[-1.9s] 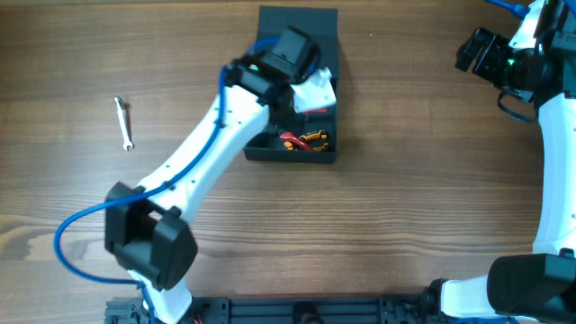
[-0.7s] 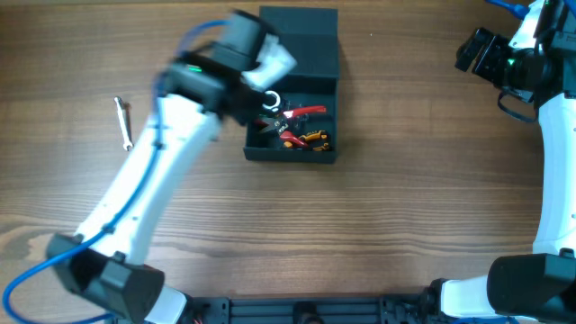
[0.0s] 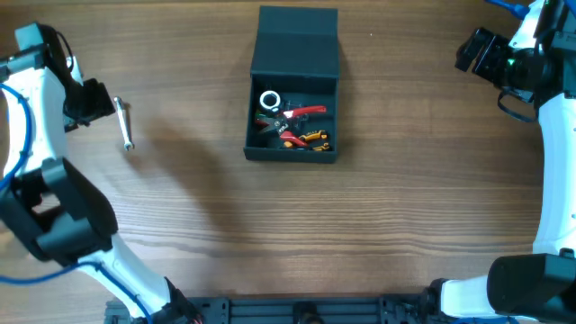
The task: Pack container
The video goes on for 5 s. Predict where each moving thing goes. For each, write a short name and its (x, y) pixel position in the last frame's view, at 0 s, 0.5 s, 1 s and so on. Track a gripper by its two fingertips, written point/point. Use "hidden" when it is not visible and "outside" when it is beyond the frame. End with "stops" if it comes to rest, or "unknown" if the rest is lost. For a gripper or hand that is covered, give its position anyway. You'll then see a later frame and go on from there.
small silver wrench: (123, 123) (123, 123) (123, 123) (128, 127) (178, 65) hidden (285, 143) stops
robot's left gripper: (81, 124)/(110, 113) (109, 112)/(134, 104) (118, 114)/(136, 109) (129, 115)/(129, 115) (189, 47)/(189, 47) (296, 122)/(296, 122) (299, 111)/(304, 150) (245, 24)/(293, 52) (207, 39)/(207, 39) (233, 64)/(233, 64) (260, 58)/(260, 58)
robot's right gripper: (460, 51)/(503, 73) (460, 51)/(503, 73) (460, 51)/(503, 73) (460, 51)/(503, 73) (460, 51)/(503, 73) (460, 51)/(503, 73) (460, 51)/(503, 73) (463, 36)/(506, 58) (416, 44)/(416, 44) (362, 76)/(363, 76) (331, 74)/(331, 74)

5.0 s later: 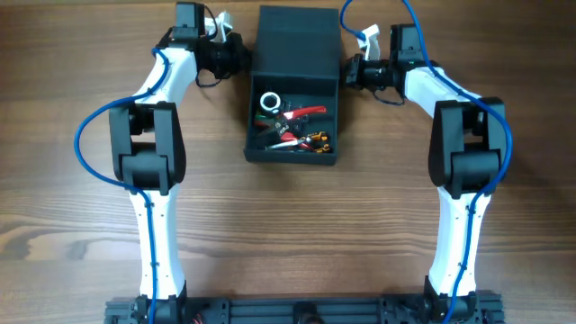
dark box with hinged lid: (293, 86) (293, 82) (292, 83) (292, 85) (291, 83) (288, 80) (286, 91) (288, 112) stops
robot's left gripper: (260, 58)/(260, 58) (250, 40)/(250, 40) (240, 45)/(240, 45) (229, 54)/(229, 54) (258, 65)/(258, 65) (264, 56)/(264, 56) (250, 35)/(250, 35) (259, 44)/(259, 44) (269, 99)/(270, 99) (264, 130)/(264, 130) (248, 129)/(253, 129)
robot's right gripper: (331, 74)/(331, 74) (335, 60)/(335, 60) (343, 47)/(343, 47) (358, 57)/(358, 57) (344, 76)/(344, 76) (321, 57)/(321, 57) (319, 53)/(319, 53) (338, 62)/(339, 62) (335, 116)/(335, 116) (321, 135)/(321, 135) (327, 133)/(327, 133)

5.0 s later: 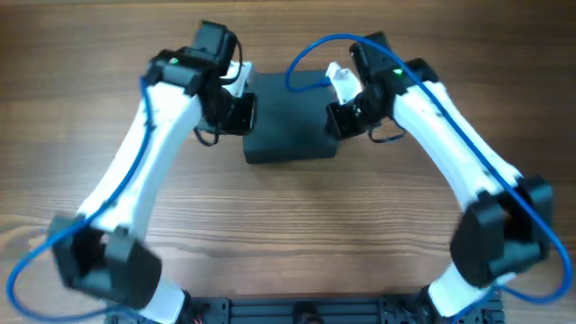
robot's left gripper: (248, 129)/(253, 129) (87, 117)/(137, 110) (55, 134)/(124, 121) (54, 134)/(123, 121) (54, 134)/(123, 121) (54, 134)/(123, 121) (54, 134)/(123, 121) (56, 150)/(124, 135) (129, 173)/(164, 155) (142, 193)/(181, 177) (142, 192)/(183, 178)
robot's right gripper: (327, 133)/(327, 133) (446, 81)/(446, 81) (431, 114)/(501, 100) (405, 100)/(468, 86) (461, 136)/(523, 141) (435, 169)/(476, 182) stops

